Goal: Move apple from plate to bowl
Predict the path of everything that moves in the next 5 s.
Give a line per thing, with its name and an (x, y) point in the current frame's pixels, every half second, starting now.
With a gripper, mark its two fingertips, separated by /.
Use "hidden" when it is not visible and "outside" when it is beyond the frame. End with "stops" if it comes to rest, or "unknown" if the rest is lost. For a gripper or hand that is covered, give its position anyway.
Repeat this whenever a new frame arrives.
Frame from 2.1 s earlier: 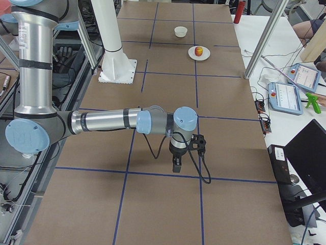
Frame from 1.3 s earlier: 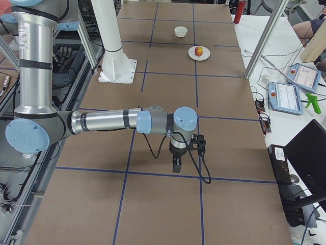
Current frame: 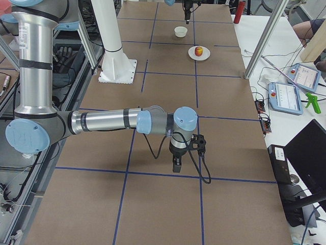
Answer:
red and yellow apple: (199, 51) (199, 51) (199, 51) (199, 51) (199, 51) (197, 47) (187, 31) (182, 26) (179, 27) (181, 29) (181, 30)
right gripper: (187, 24)/(187, 21) (193, 35)/(192, 32) (198, 46)/(197, 43) (200, 52)/(199, 49) (201, 52)/(200, 49) (198, 49)/(198, 46) (187, 33)/(187, 30) (181, 28)/(182, 25) (179, 29)/(179, 25) (180, 30)/(181, 27) (181, 31)/(181, 28)

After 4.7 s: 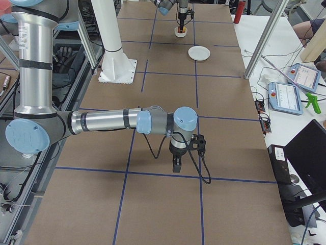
right gripper: (181, 31)/(181, 28) (181, 32)/(181, 28) (180, 25)/(180, 22) (180, 14)/(180, 11) (179, 5)/(179, 2) outside outside outside outside outside outside

